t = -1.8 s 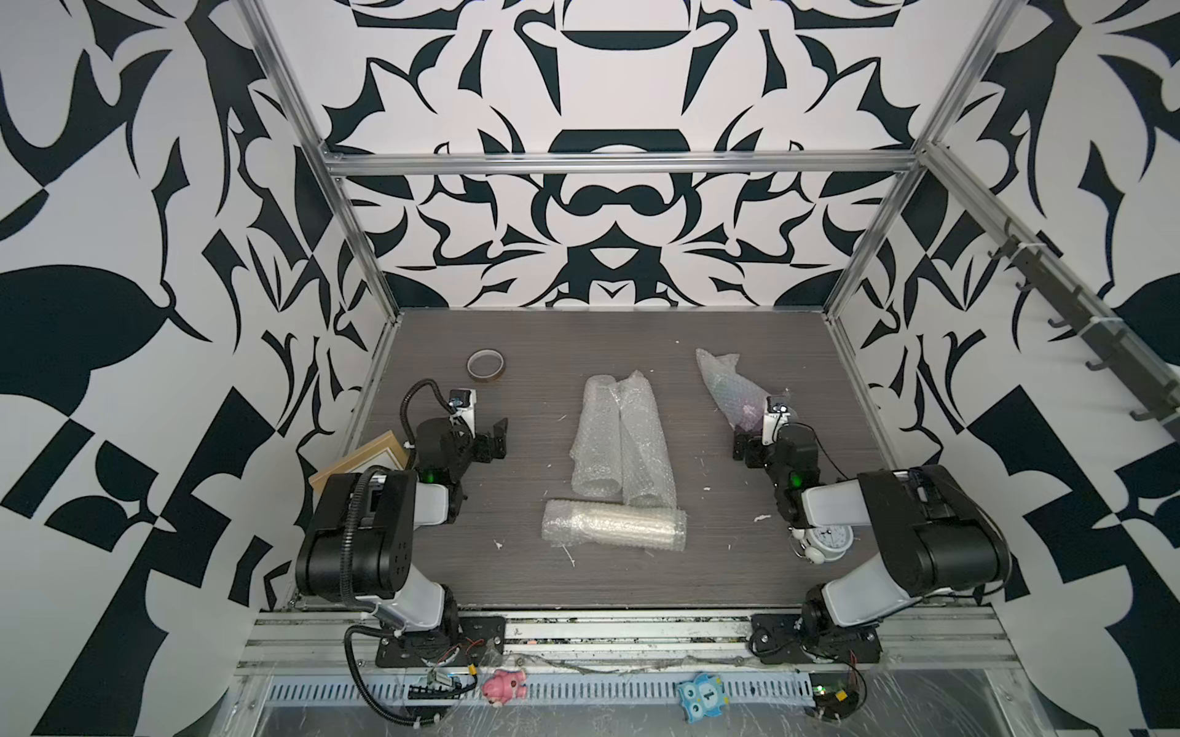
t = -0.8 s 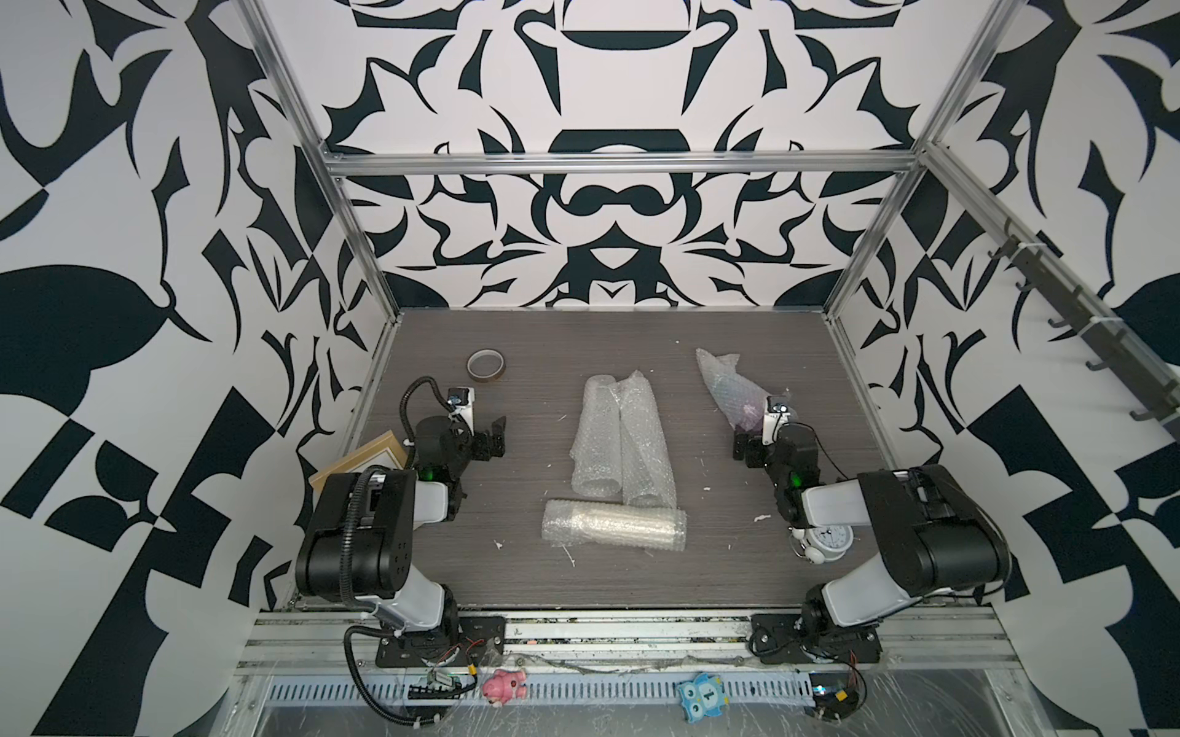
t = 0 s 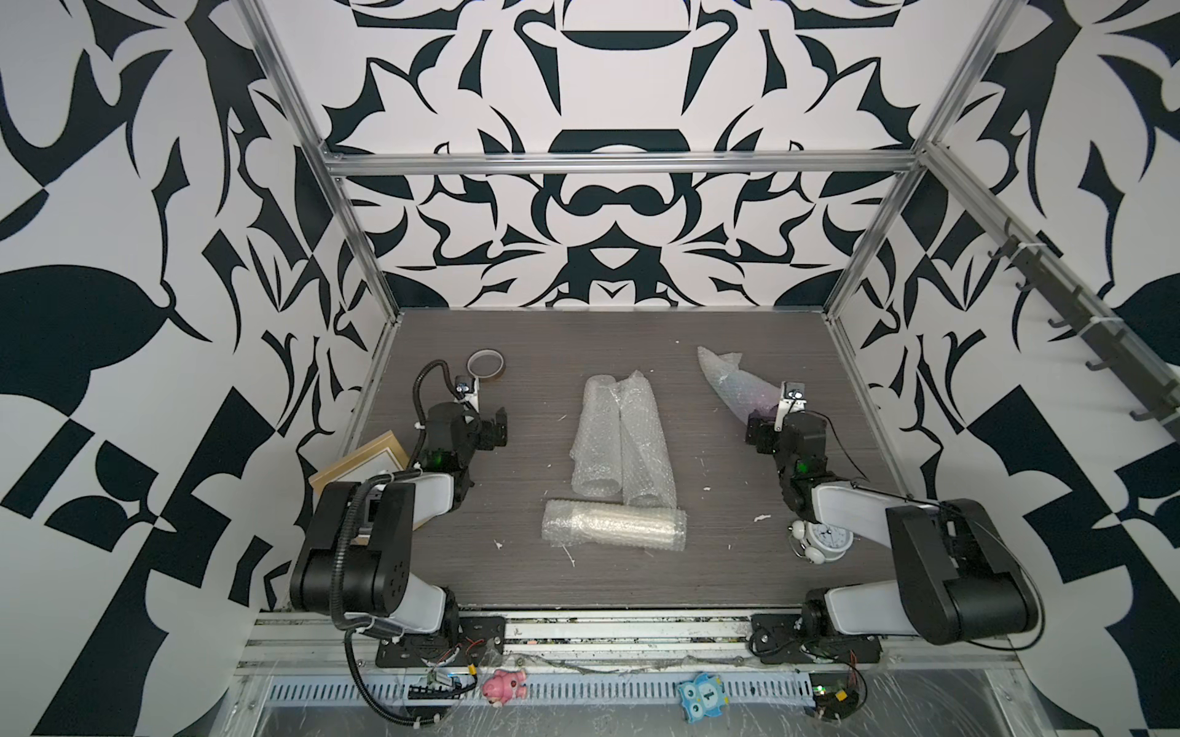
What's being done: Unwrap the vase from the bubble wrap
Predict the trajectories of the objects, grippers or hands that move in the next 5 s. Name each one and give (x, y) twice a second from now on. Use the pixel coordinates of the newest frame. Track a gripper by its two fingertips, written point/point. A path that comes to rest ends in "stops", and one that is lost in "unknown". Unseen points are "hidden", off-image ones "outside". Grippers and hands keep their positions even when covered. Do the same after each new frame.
bubble wrap sheet with clear glass vase: (645, 442) (645, 442) (645, 442) (645, 442) (645, 442) (646, 443) (647, 444) (659, 448) (674, 454) (688, 460) (683, 458)
translucent bubble-wrapped bundle: (597, 439) (597, 439) (597, 439) (597, 439) (596, 439) (596, 439) (596, 439) (593, 437) (589, 435) (585, 433) (569, 437)
left gripper: (503, 411)/(505, 442) (500, 368)/(502, 400) (540, 385)/(540, 420) (564, 399)/(561, 433) (571, 405)/(567, 438) (575, 406)/(570, 439) (578, 407)/(573, 440) (592, 408)/(586, 440) (608, 409)/(601, 440) (624, 411)/(616, 440) (605, 411)/(600, 440)
right gripper: (750, 415)/(747, 442) (769, 389)/(760, 416) (697, 409)/(697, 441) (623, 438)/(631, 471) (608, 440)/(616, 473) (611, 433)/(618, 466) (615, 427)/(621, 458) (630, 429)/(635, 460) (647, 432)/(651, 464) (664, 436)/(668, 467) (659, 434)/(663, 465)

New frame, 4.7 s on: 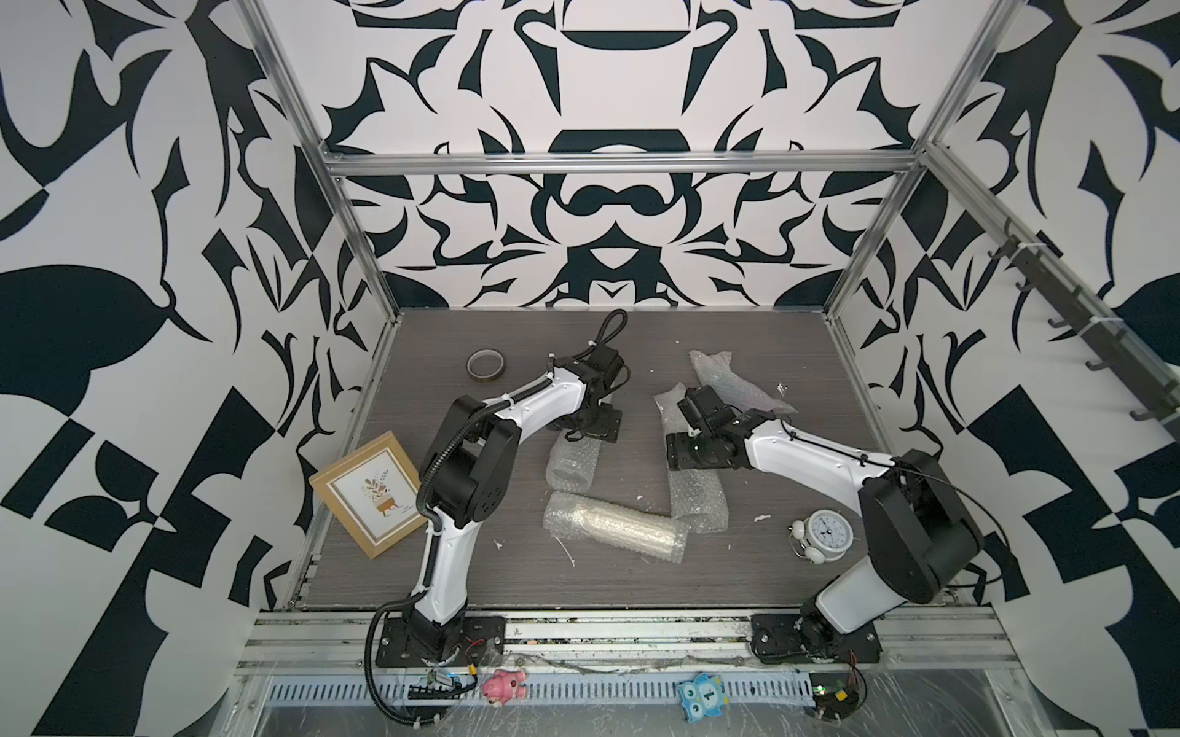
bubble wrap sheet with clear glass vase: (691, 461) (677, 455) (662, 450) (642, 442) (609, 428) (596, 424) (583, 422) (586, 422) (599, 424) (616, 426) (624, 426)
translucent bubble-wrapped bundle: (581, 433) (558, 440) (535, 448) (519, 453) stops
left gripper: (621, 411)/(614, 440) (591, 411)/(587, 440) (561, 411)/(560, 440) (539, 407)/(541, 438) (542, 394)/(544, 427) (560, 394)/(562, 429) (573, 391)/(575, 424) (564, 379)/(567, 411) (566, 376)/(572, 407) (585, 381)/(593, 412) (600, 383)/(608, 414)
right gripper: (667, 437)/(671, 468) (652, 432)/(656, 463) (636, 427)/(641, 459) (618, 419)/(622, 449) (592, 399)/(589, 428) (583, 392)/(577, 424) (601, 385)/(596, 415) (569, 418)/(574, 450) (593, 424)/(599, 457) (629, 421)/(630, 454) (645, 422)/(645, 455)

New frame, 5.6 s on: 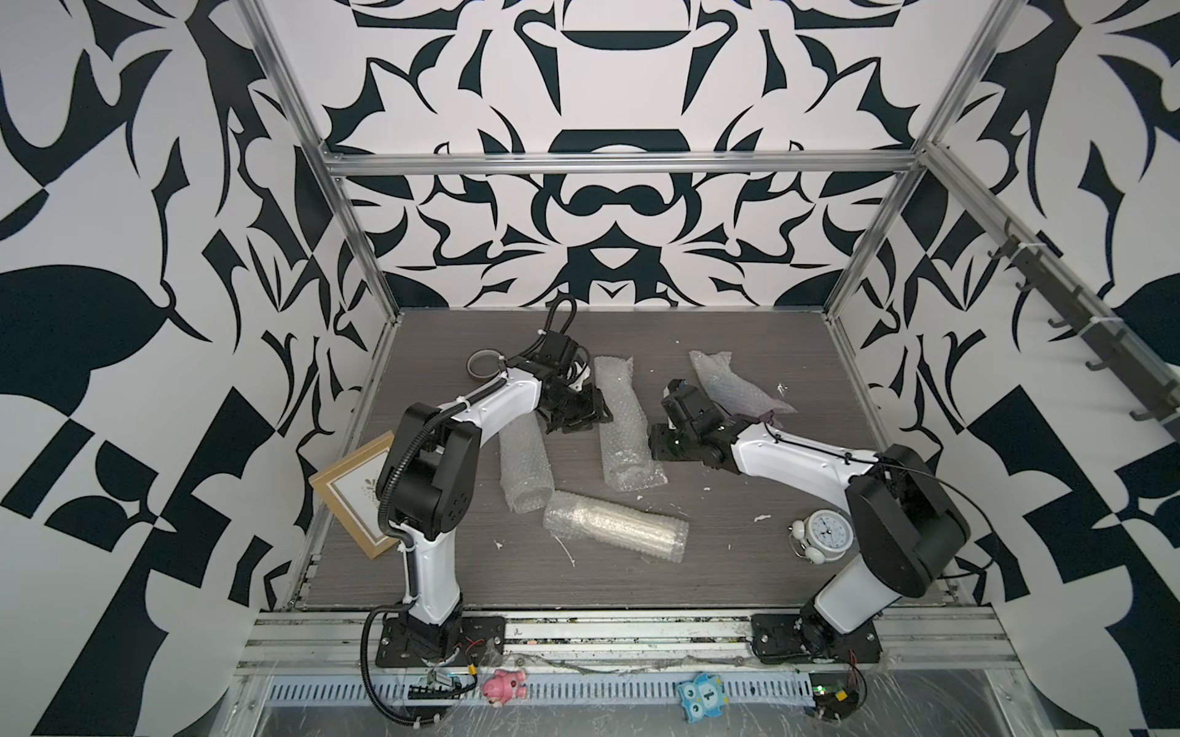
left gripper: (601, 392)/(612, 420) (601, 394)/(612, 420) (601, 396)/(612, 420) (601, 396)/(612, 420) (601, 396)/(612, 420) (599, 396)/(610, 422) (598, 396)/(609, 422) (601, 394)/(612, 421) (597, 385)/(610, 411) (594, 376)/(608, 402) (595, 370)/(610, 391)
right gripper: (653, 426)/(653, 459) (629, 409)/(631, 444) (614, 416)/(619, 450) (614, 415)/(621, 448) (620, 414)/(627, 447) (646, 411)/(650, 444) (661, 418)/(663, 449) (659, 415)/(659, 444) (645, 416)/(650, 448) (631, 418)/(640, 451) (624, 427)/(635, 461)

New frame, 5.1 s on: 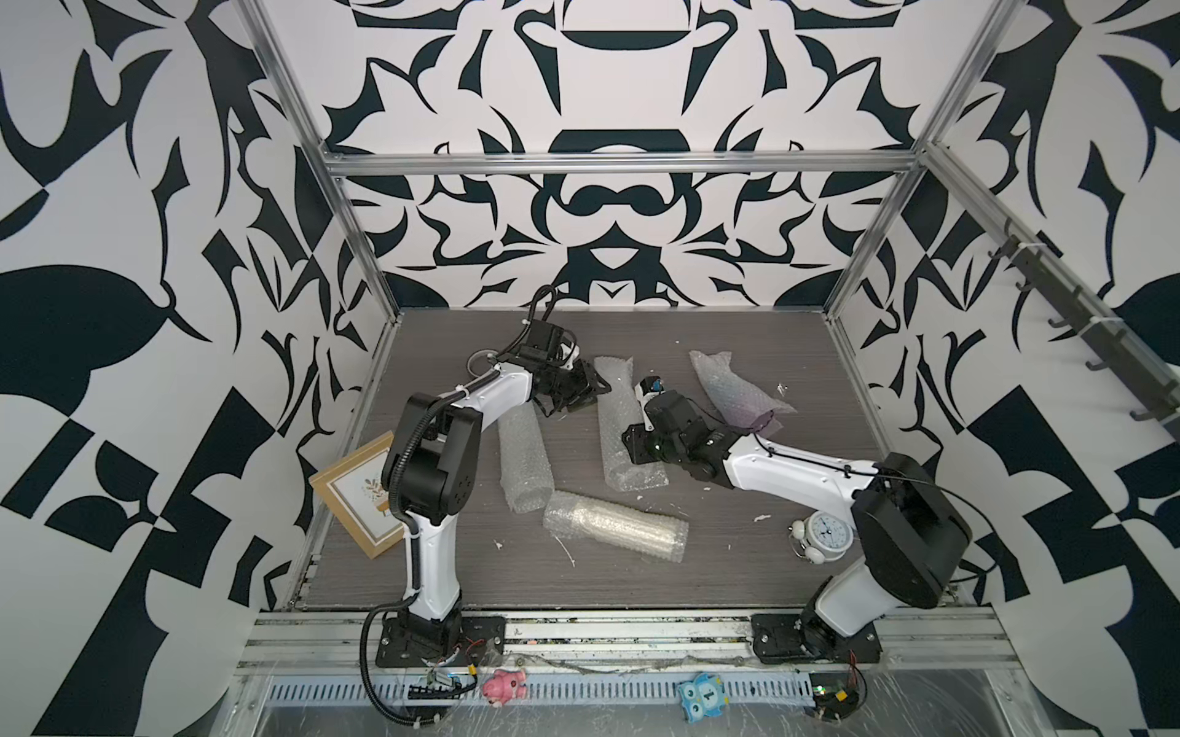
left gripper: (596, 368)/(610, 389) (592, 365)/(606, 385) (588, 365)/(597, 385) (592, 356)/(603, 372) (608, 346)/(619, 357) (621, 352)/(627, 359) (621, 352)/(627, 359) (621, 352)/(627, 359) (625, 354)/(620, 368) (617, 357)/(617, 377) (599, 370)/(611, 393)
right gripper: (623, 429)/(634, 462) (621, 429)/(634, 462) (621, 429)/(634, 462) (619, 427)/(631, 461) (618, 424)/(629, 457) (632, 435)/(645, 468) (634, 412)/(648, 446) (621, 386)/(635, 420) (634, 371)/(641, 403) (653, 376)/(658, 406) (651, 395)/(658, 424)

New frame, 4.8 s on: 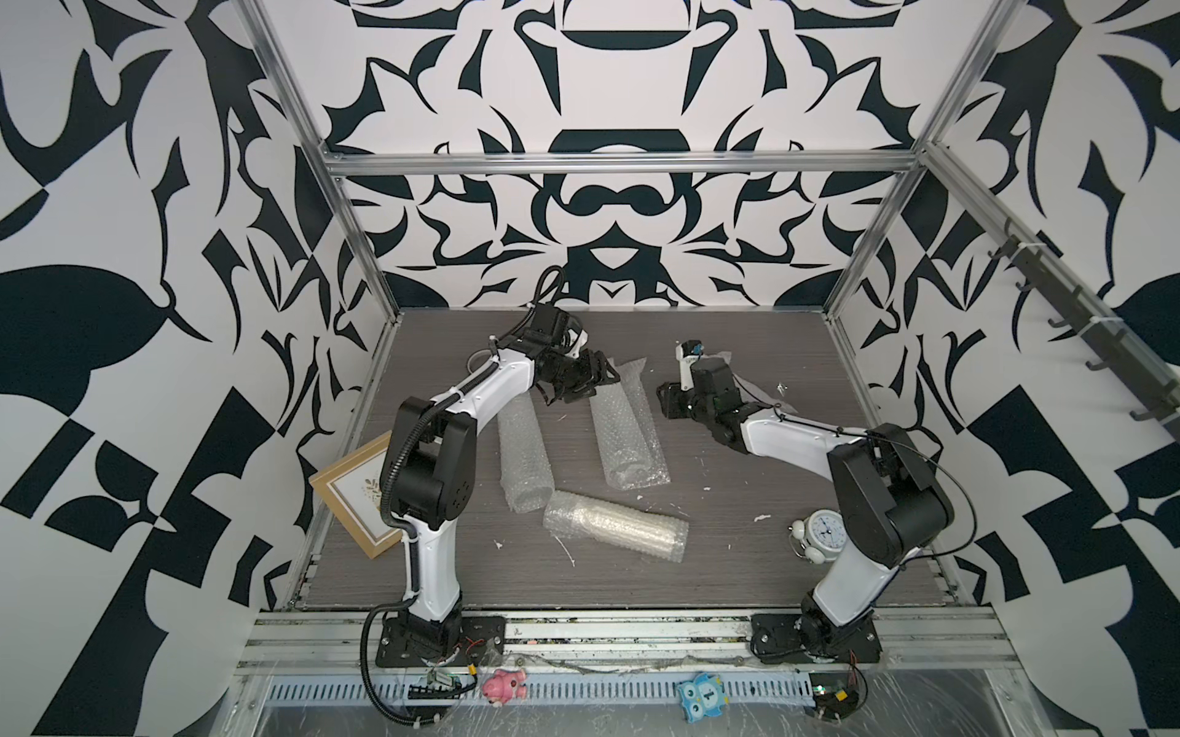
bubble wrap sheet with clear glass vase: (627, 424) (627, 424) (628, 424) (655, 413) (667, 415) (667, 415) (659, 415) (650, 415) (641, 415) stops
left gripper: (607, 359)/(618, 380) (588, 385)/(601, 413) (590, 385)/(603, 413) (592, 383)/(605, 411) (597, 378)/(610, 405) (596, 363)/(607, 391) (590, 365)/(594, 398) (582, 366)/(581, 403) (571, 363)/(572, 401) (602, 372)/(599, 406) (649, 384)/(642, 417)
right gripper: (660, 387)/(667, 416) (636, 407)/(643, 435) (645, 406)/(648, 430) (677, 400)/(678, 418) (690, 389)/(691, 413) (669, 385)/(675, 413) (639, 388)/(641, 416) (606, 391)/(608, 418) (591, 395)/(599, 422) (661, 405)/(666, 441) (696, 434)/(696, 467)

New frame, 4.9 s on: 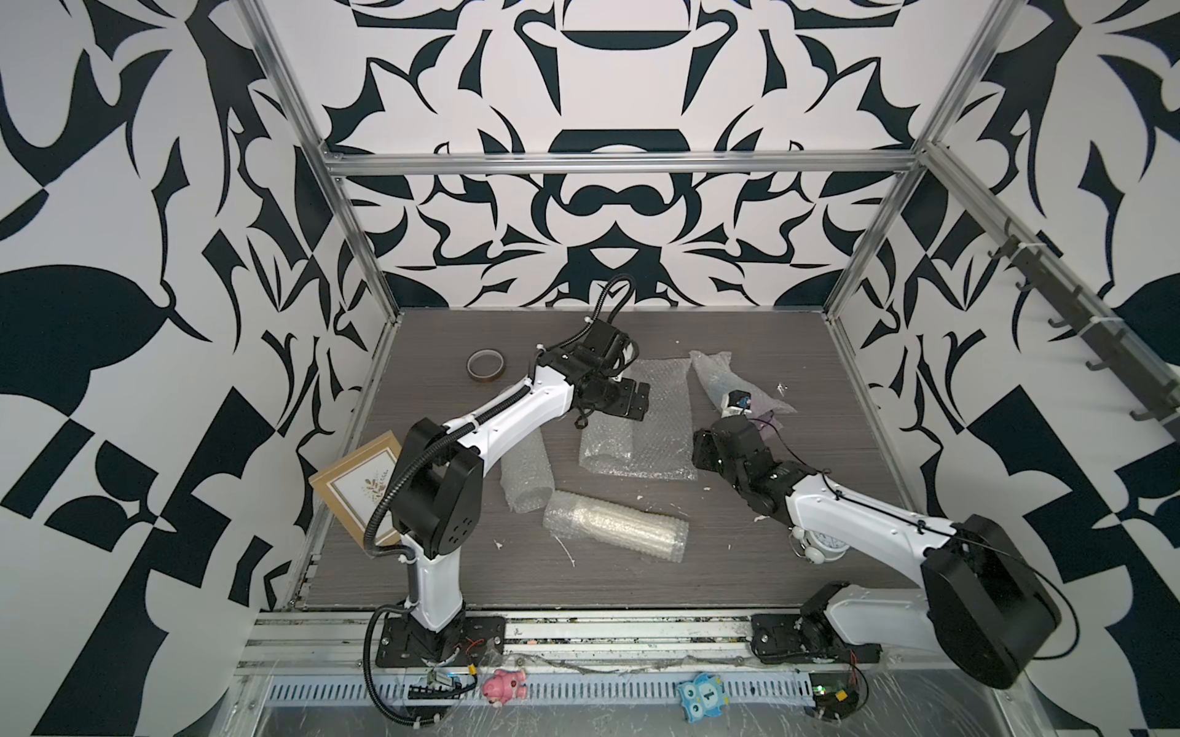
bubble wrap sheet with clear glass vase: (638, 416) (637, 416) (629, 416) (621, 416) stops
left gripper: (649, 385)/(642, 418) (647, 379)/(645, 411) (606, 368)/(610, 398) (582, 362)/(588, 390) (609, 362)/(612, 392) (636, 363)/(637, 394) (603, 347)/(603, 377) (583, 335)/(585, 365) (593, 336)/(593, 366) (609, 340)/(606, 370) (619, 351)/(613, 378)

